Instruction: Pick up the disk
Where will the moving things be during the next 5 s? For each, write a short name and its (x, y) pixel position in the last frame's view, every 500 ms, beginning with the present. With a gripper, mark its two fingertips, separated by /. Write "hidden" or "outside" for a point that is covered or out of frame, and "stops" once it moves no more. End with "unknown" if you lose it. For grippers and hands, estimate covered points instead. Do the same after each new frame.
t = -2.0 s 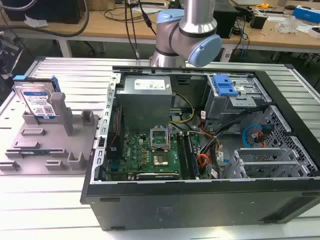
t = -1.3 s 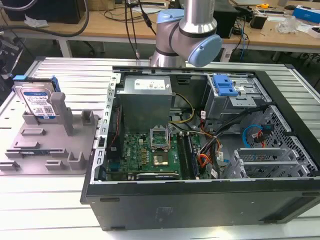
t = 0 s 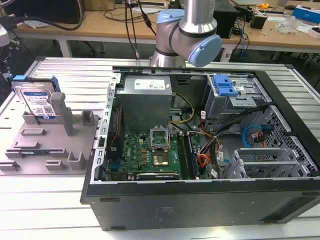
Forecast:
robot gripper: (11, 89)/(19, 82) (14, 87)/(20, 79) (16, 85)/(21, 77) (18, 83)/(21, 74) (17, 83)/(20, 74) (16, 83)/(19, 73) (15, 82)/(18, 73) (14, 82)/(16, 72) (13, 81)/(15, 71) stops

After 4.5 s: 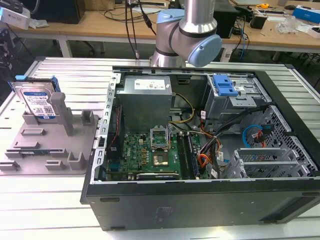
robot gripper: (11, 81)/(14, 71) (11, 80)/(16, 69) (11, 79)/(17, 68) (11, 78)/(19, 67) (11, 77)/(21, 66) (10, 76)/(20, 66) (7, 76)/(18, 65) (7, 76)/(18, 65) (7, 76)/(18, 65) (9, 78)/(20, 67) (11, 80)/(21, 69)

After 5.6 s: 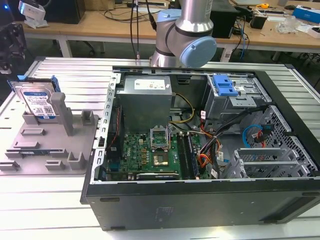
robot gripper: (13, 82)/(23, 71) (14, 83)/(25, 73) (15, 86)/(26, 76) (17, 87)/(27, 77) (18, 89)/(28, 79) (18, 90)/(29, 80) (18, 91)/(29, 81) (18, 91)/(29, 81) (19, 92)/(29, 82) stops

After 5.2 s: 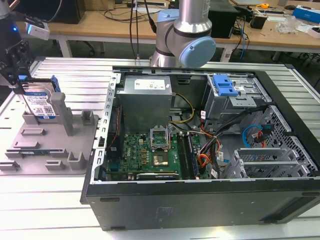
hard disk in blue caddy: (38, 99) (38, 99) (38, 99) (38, 99) (38, 99) (38, 99) (38, 99) (35, 94) (31, 86) (26, 74) (22, 66)
robot gripper: (20, 94)/(30, 84) (21, 94)/(29, 86) (22, 94)/(27, 88) (22, 94)/(27, 88) (22, 94)/(27, 88) (22, 94)/(27, 88) (22, 94)/(27, 88) (19, 88)/(24, 82) (14, 79)/(18, 73) (5, 66)/(11, 60) (1, 56)/(5, 50)

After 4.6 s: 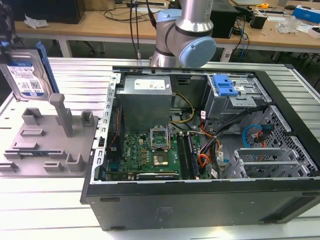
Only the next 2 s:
hard disk in blue caddy: (26, 72) (22, 64) (15, 50) (10, 37) (7, 30)
robot gripper: (3, 63)/(10, 57) (1, 54)/(4, 48) (0, 36)/(1, 30) (0, 24)/(0, 19) outside

